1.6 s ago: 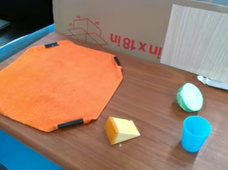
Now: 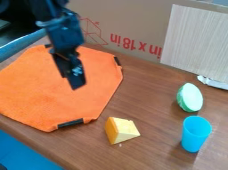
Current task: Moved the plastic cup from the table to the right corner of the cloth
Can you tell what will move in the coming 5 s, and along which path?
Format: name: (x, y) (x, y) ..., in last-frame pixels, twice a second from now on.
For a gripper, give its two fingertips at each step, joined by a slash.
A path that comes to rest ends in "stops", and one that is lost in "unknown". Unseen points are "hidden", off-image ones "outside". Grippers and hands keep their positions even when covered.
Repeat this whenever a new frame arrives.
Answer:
blue plastic cup: (196, 133) (196, 133) (196, 133) (196, 133) (196, 133) (196, 133) (196, 133) (180, 114) (163, 95) (145, 79) (118, 71)
black robot gripper: (68, 76)/(79, 87) (109, 94)/(124, 110) (142, 103)/(160, 121) (160, 101)/(180, 119) (168, 108)/(191, 127) (173, 110)/(195, 129) (177, 113)/(199, 131) (163, 102)/(180, 114) (150, 91)/(161, 96) (134, 81)/(140, 81) (108, 74)/(114, 74)

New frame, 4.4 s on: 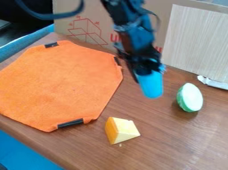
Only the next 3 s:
blue plastic cup: (150, 80) (123, 72) (96, 64) (69, 57) (76, 57) (93, 59) (102, 61)
black robot gripper: (139, 82)/(145, 83) (113, 75)/(119, 75) (87, 68)/(92, 68) (61, 61)/(66, 60) (69, 62)/(73, 60) (85, 63)/(89, 62) (94, 65)/(99, 64)

